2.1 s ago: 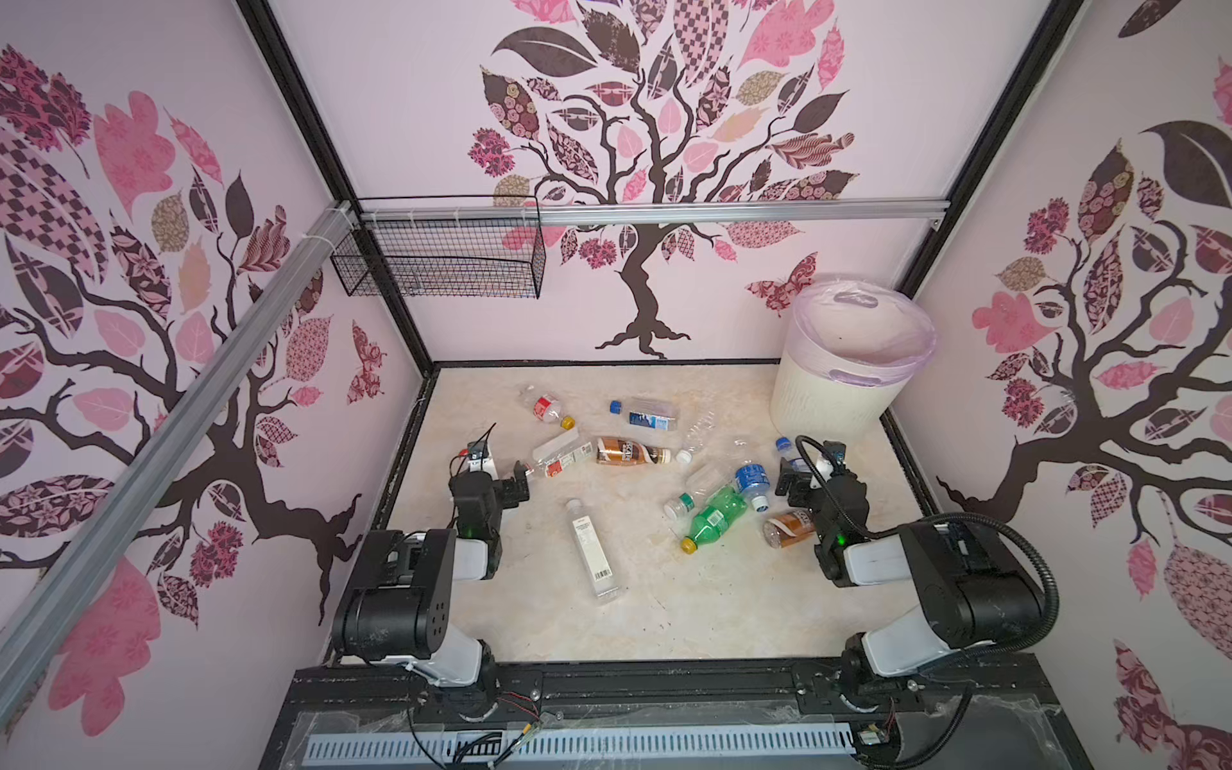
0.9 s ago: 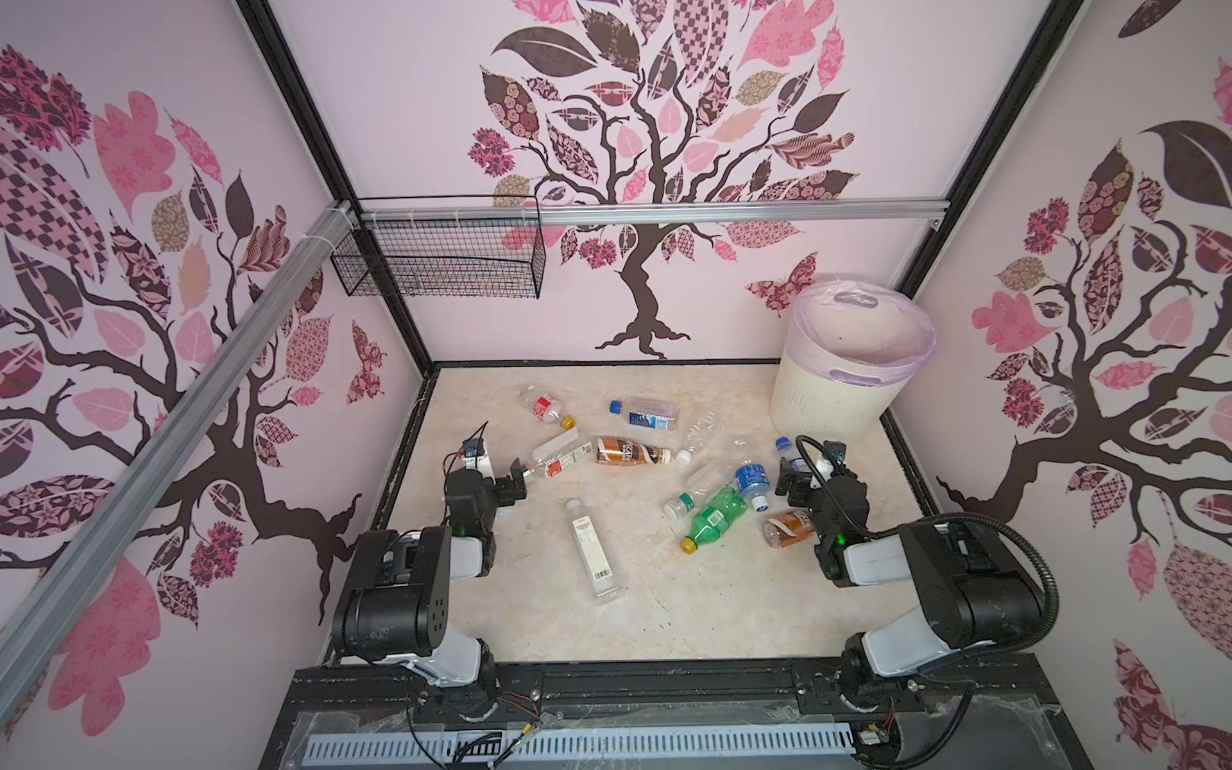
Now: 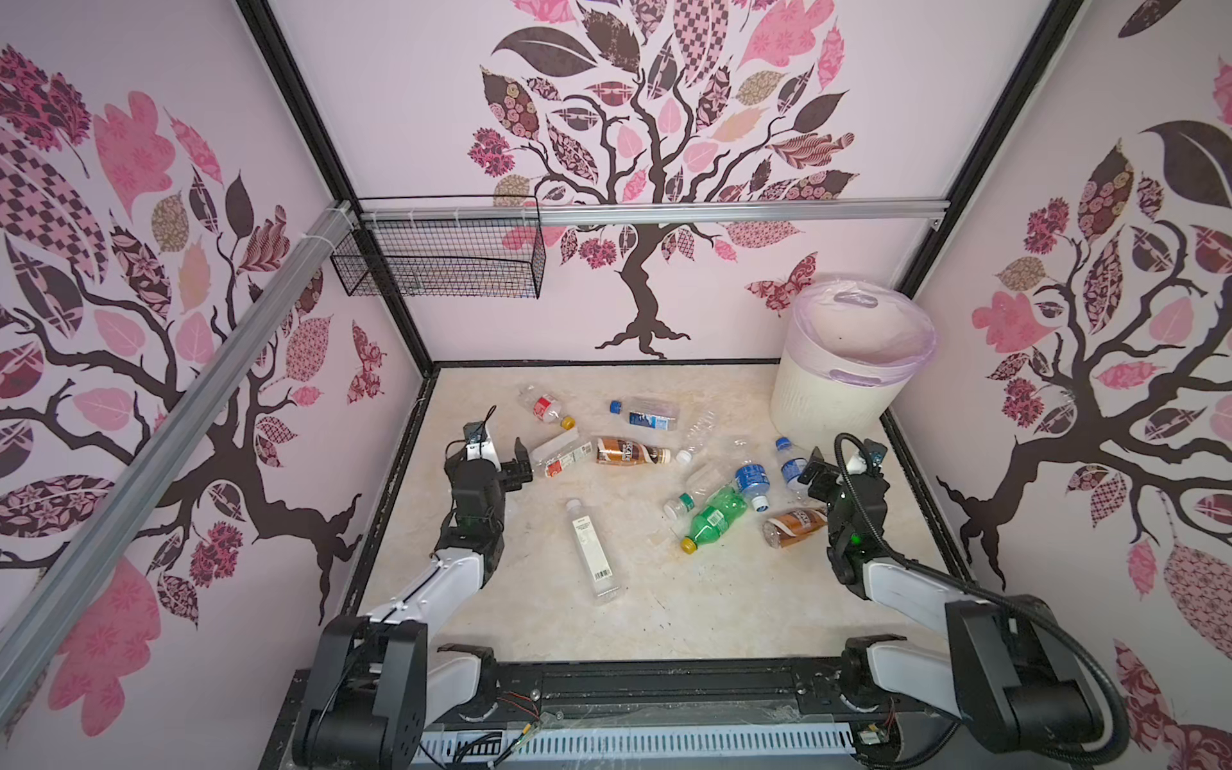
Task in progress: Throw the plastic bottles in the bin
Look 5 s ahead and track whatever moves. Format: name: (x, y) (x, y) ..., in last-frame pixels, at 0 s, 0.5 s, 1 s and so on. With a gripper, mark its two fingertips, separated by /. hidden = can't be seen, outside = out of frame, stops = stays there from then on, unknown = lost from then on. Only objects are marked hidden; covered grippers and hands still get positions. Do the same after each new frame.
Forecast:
blue-capped water bottle with blue label: (793, 468) (793, 468) (793, 468) (793, 468) (793, 468) (793, 468) (785, 453) (785, 393) (858, 278) (953, 208) hidden
robot's left gripper: (470, 446)/(519, 438) (528, 439)/(579, 436) (612, 445)/(661, 463) (620, 449)/(668, 468) (622, 462)/(670, 480) (618, 464)/(666, 480) (612, 459)/(661, 473) (605, 444)/(657, 458) (613, 390)/(670, 405) (620, 382)/(677, 403) (623, 388)/(679, 410)
robot's right gripper: (820, 451)/(868, 468) (822, 457)/(862, 481) (797, 474)/(839, 495) (793, 472)/(836, 490) (780, 469)/(823, 482) (782, 478)/(814, 487) (784, 472)/(811, 480) (756, 424)/(784, 428) (828, 285)/(865, 289) (908, 230)/(957, 238) (861, 288)/(922, 308)

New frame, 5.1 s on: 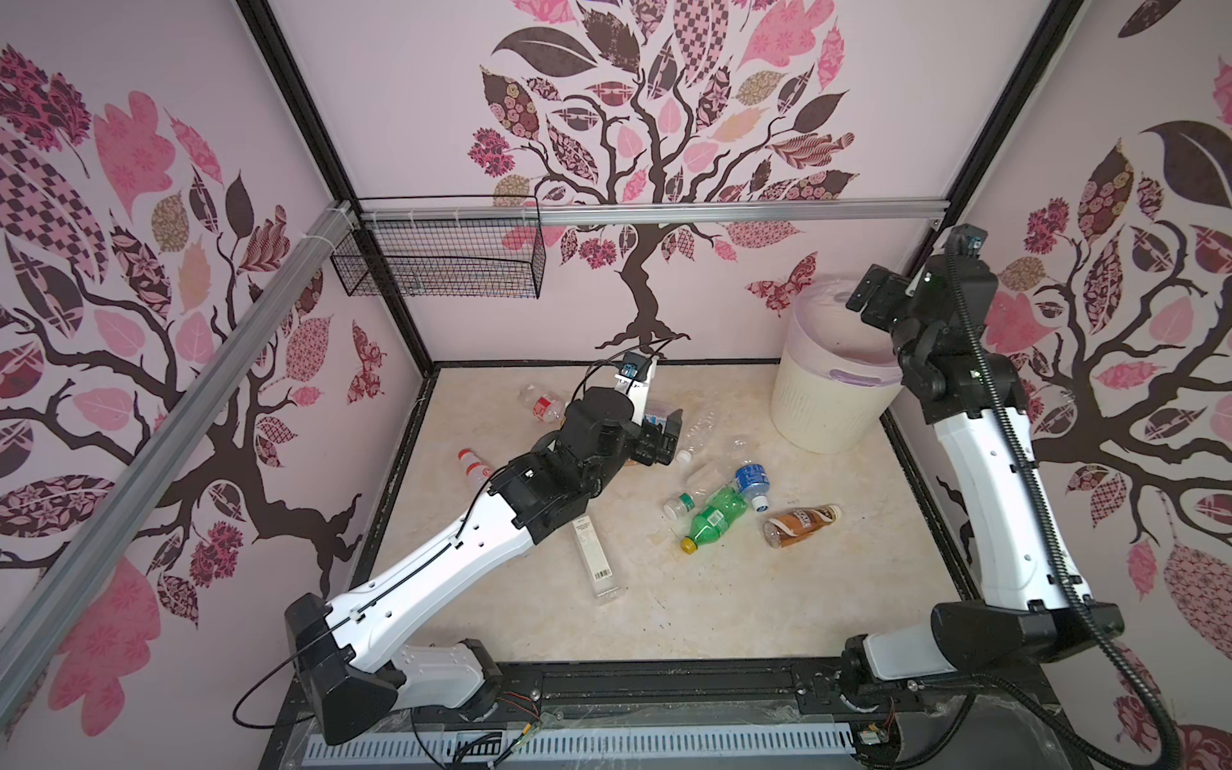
tall clear bottle with white label: (593, 552) (593, 552) (593, 552) (593, 552) (590, 554) (584, 552) (586, 537) (599, 506) (623, 473) (642, 461) (647, 459)
robot's left gripper: (623, 390)/(679, 411) (585, 417)/(639, 423) (539, 503)/(592, 492) (556, 547)/(604, 531) (561, 557)/(604, 544) (566, 554)/(598, 547) (571, 541)/(601, 538) (595, 497)/(624, 499) (619, 456)/(646, 463) (638, 452)/(664, 461) (646, 449)/(672, 458)
robot's right gripper: (874, 273)/(936, 295) (799, 310)/(858, 320) (708, 428)/(756, 420) (703, 463)/(748, 455) (703, 472)/(747, 463) (701, 470)/(744, 461) (697, 470)/(739, 463) (679, 424)/(721, 420) (660, 415)/(694, 416) (653, 424)/(681, 425) (647, 429)/(671, 429)

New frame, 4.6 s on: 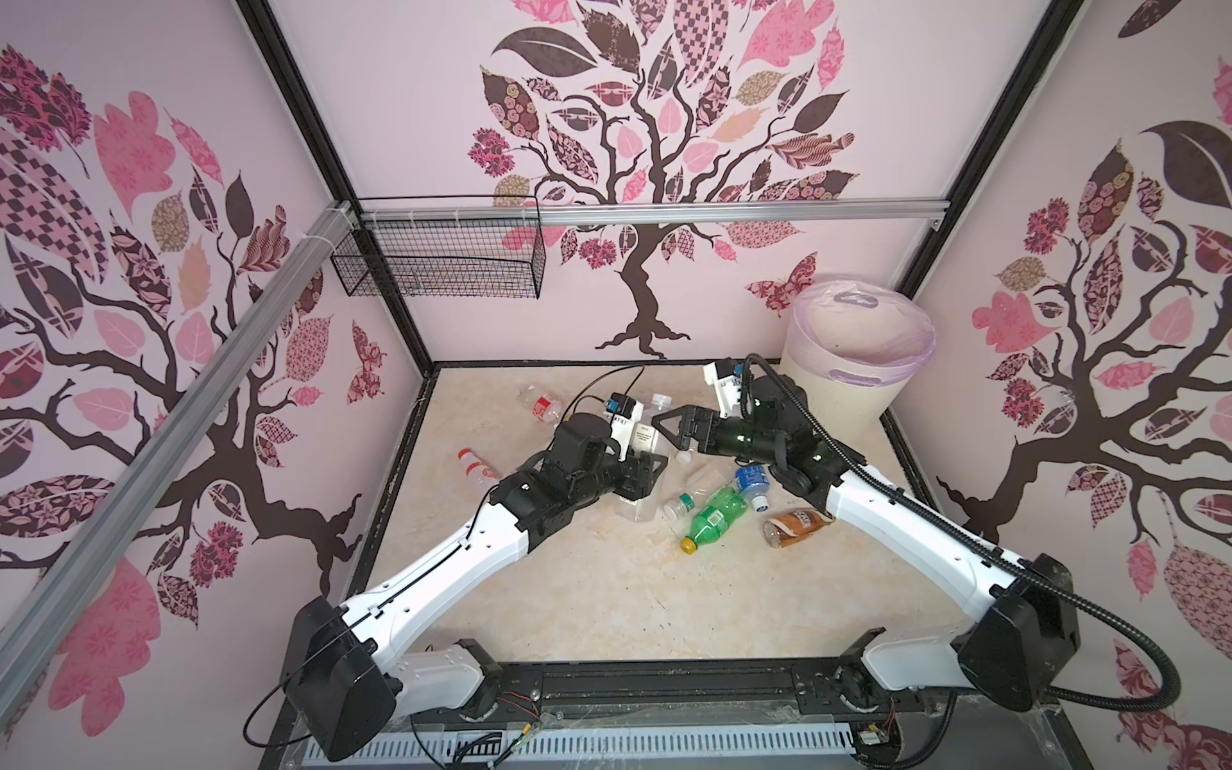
tall clear bottle with white label: (645, 460) (648, 459) (668, 437) (749, 352) hidden hidden hidden hidden hidden hidden hidden
white bin with purple liner: (847, 366) (847, 366) (847, 366) (847, 366) (847, 366) (847, 366) (847, 366) (847, 366) (847, 366) (850, 377) (820, 372)
robot's left gripper: (640, 450)/(666, 459) (645, 449)/(672, 459) (640, 446)/(678, 460) (635, 419)/(683, 437) (641, 400)/(689, 420) (637, 399)/(685, 418) (634, 404)/(681, 422) (626, 421)/(672, 435) stops
robot's right gripper: (651, 425)/(679, 426) (648, 428)/(668, 428) (656, 426)/(675, 426) (747, 316)/(780, 314) (858, 205)/(909, 207) (856, 220)/(926, 226) (834, 244)/(901, 249) (791, 318)/(840, 317) (791, 333)/(817, 331) (794, 327)/(800, 326) (760, 322)/(762, 322)

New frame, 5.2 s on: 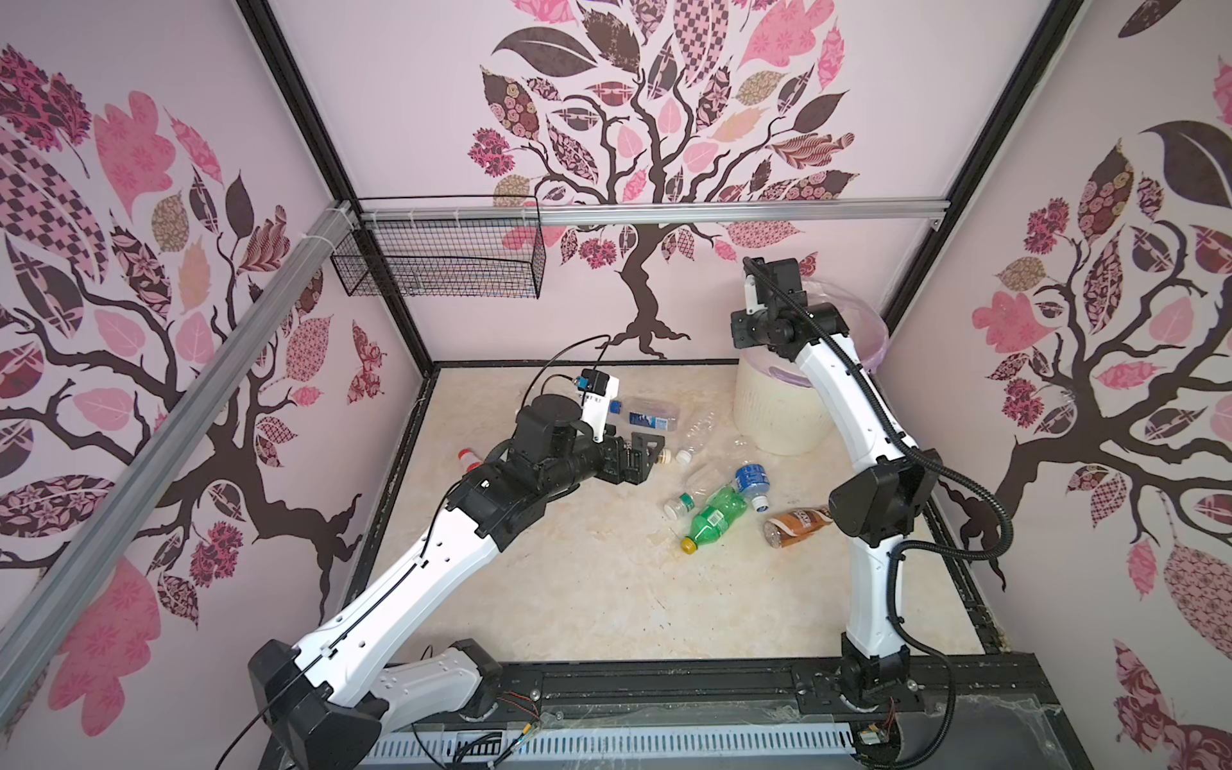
white bottle with red cap: (489, 487) (489, 487) (489, 487) (489, 487) (489, 487) (489, 487) (489, 487) (489, 487) (492, 480) (500, 443) (589, 424)
white bin with purple liner: (805, 368) (775, 362) (758, 361) stops
robot's left gripper: (616, 428)/(663, 440) (613, 430)/(660, 442) (604, 434)/(652, 444) (581, 450)/(631, 451) (482, 473)/(523, 441) (460, 506)/(496, 469) (474, 511)/(506, 479) (486, 513)/(510, 489) (497, 508)/(510, 494) (513, 480)/(529, 470) (595, 463)/(613, 464)
robot's right gripper: (745, 322)/(746, 322) (716, 320)/(717, 320) (686, 326)/(698, 322) (670, 329)/(713, 318) (677, 347)/(723, 333) (622, 470)/(660, 446) (625, 482)/(663, 459) (626, 483)/(664, 460) (629, 479)/(668, 458) (640, 460)/(680, 445) (668, 410)/(709, 404)

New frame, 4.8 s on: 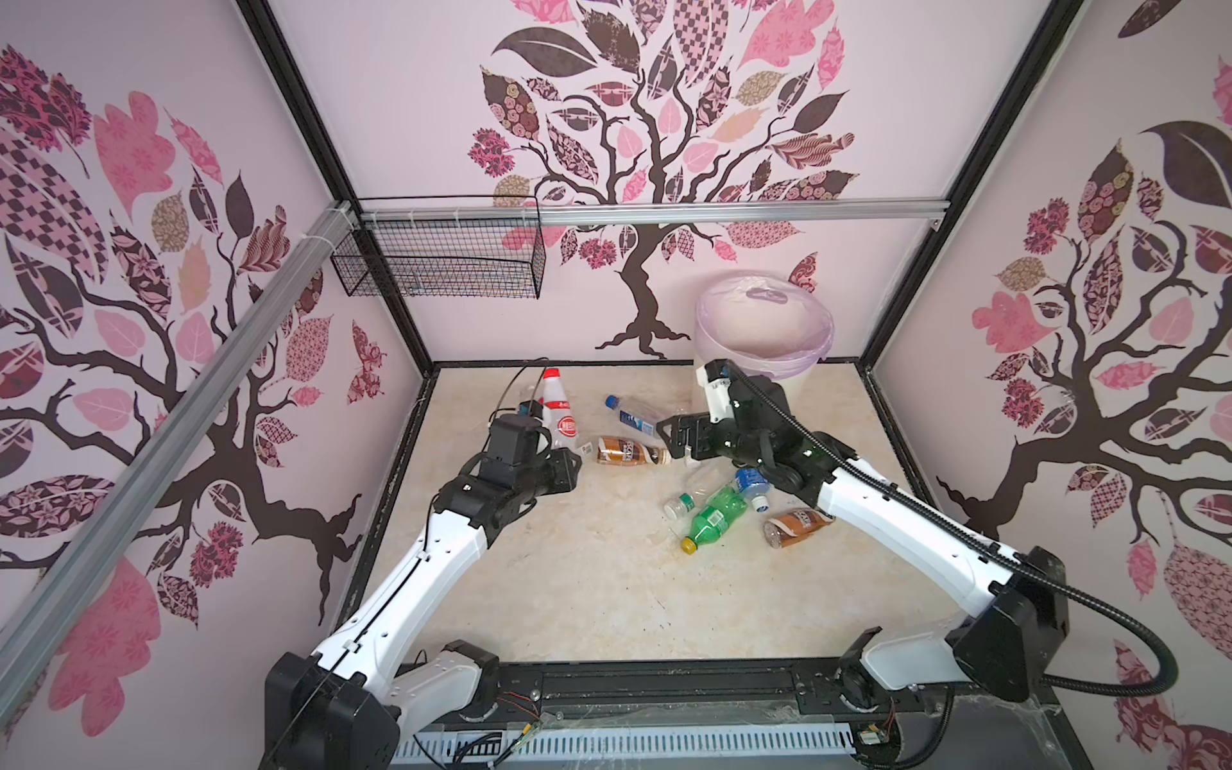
white bottle with red cap: (558, 420) (635, 429) (647, 429) (660, 429) (672, 429) (755, 317) hidden hidden hidden hidden hidden
robot's left gripper: (561, 462)/(579, 459) (628, 471)/(645, 477) (646, 474)/(664, 482) (649, 475)/(668, 484) (637, 468)/(675, 486) (638, 401)/(687, 425) (645, 379)/(695, 407) (639, 392)/(688, 419) (629, 400)/(680, 419) (514, 424)/(560, 407) (511, 459)/(555, 443)
robot's right gripper: (656, 428)/(698, 419) (665, 403)/(703, 399) (658, 401)/(684, 400) (655, 405)/(667, 405) (666, 393)/(676, 393) (756, 273)/(772, 272) (848, 184)/(874, 184) (744, 267)/(801, 266) (750, 253)/(810, 253) (694, 345)/(746, 335) (661, 435)/(702, 424)

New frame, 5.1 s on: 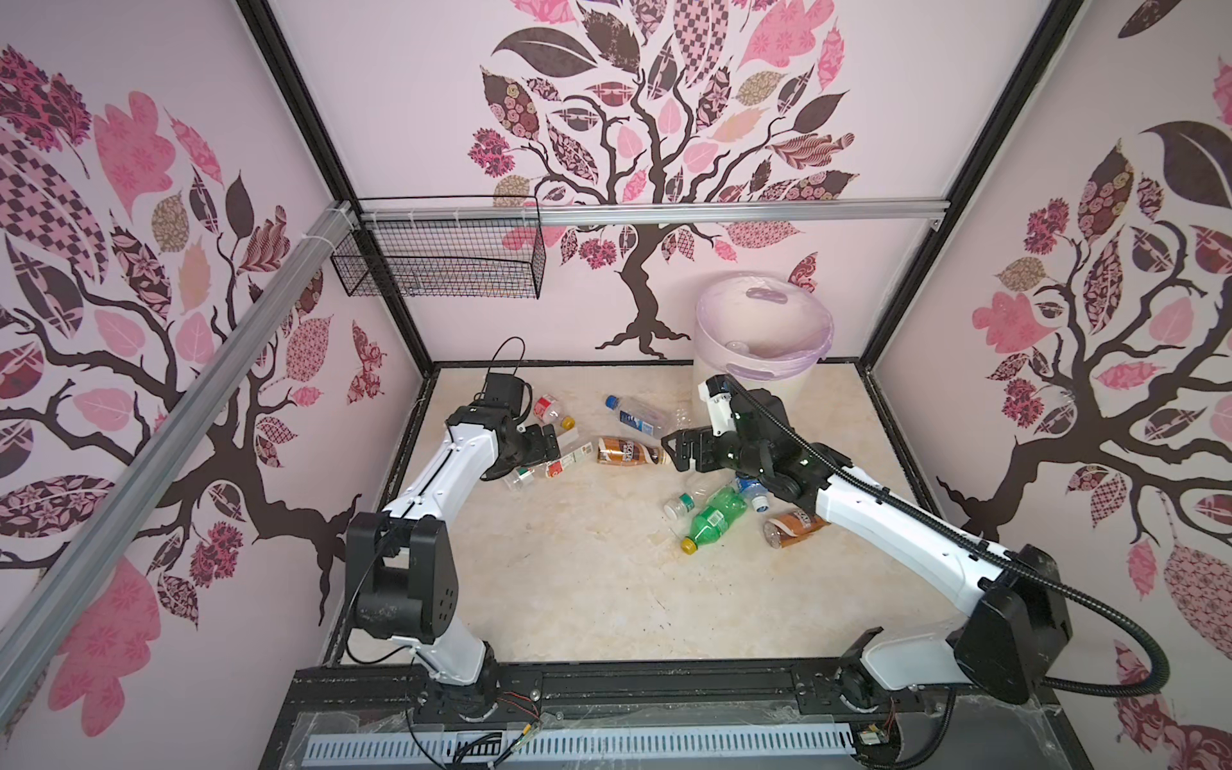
clear bottle with illustrated label and green neck: (554, 458) (554, 458) (554, 458) (552, 457) (561, 456) (567, 456) (567, 452) (570, 442) (627, 426) (658, 419) (660, 418)
robot's left gripper: (509, 463)/(553, 448) (513, 466)/(557, 458) (532, 471)/(574, 470) (504, 445)/(548, 442) (534, 457)/(577, 460) (539, 464)/(581, 467) (554, 464)/(580, 464) (552, 462)/(579, 458) (615, 432)/(642, 436) (644, 433)/(672, 442) (640, 435)/(676, 447)
robot's right gripper: (661, 443)/(701, 433) (659, 451)/(698, 441) (658, 448)/(696, 439) (659, 453)/(697, 445) (662, 455)/(701, 447) (665, 456)/(704, 448) (666, 458)/(705, 449) (665, 458)/(703, 451) (657, 409)/(691, 409) (661, 399)/(695, 401) (668, 393)/(688, 395)

